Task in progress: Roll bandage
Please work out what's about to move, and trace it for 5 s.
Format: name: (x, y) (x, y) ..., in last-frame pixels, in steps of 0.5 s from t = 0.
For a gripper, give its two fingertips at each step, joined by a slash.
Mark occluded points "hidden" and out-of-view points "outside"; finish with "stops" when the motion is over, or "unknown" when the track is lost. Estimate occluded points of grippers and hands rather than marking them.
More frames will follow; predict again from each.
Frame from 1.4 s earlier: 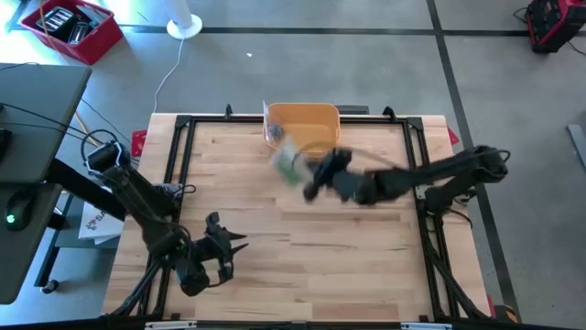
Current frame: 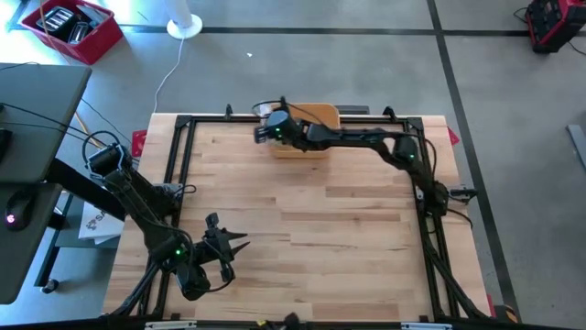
robot's left gripper: (248, 236)/(250, 242) (248, 236)/(250, 242) (248, 236)/(250, 242) (251, 235)/(253, 241) (242, 205)/(242, 206) (229, 169)/(229, 169) (220, 176)/(220, 176) (231, 190)/(231, 190) (233, 194)/(233, 194) (232, 187)/(232, 187) (234, 188)/(234, 188)
robot's right gripper: (268, 123)/(269, 123) (256, 127)/(266, 122) (293, 177)/(295, 164) (359, 220)/(360, 207) (376, 213)/(372, 201) (380, 203)/(376, 193) (375, 208)/(374, 208) (376, 214)/(375, 213) (369, 202)/(369, 202) (366, 192)/(366, 192) (366, 190)/(366, 190)

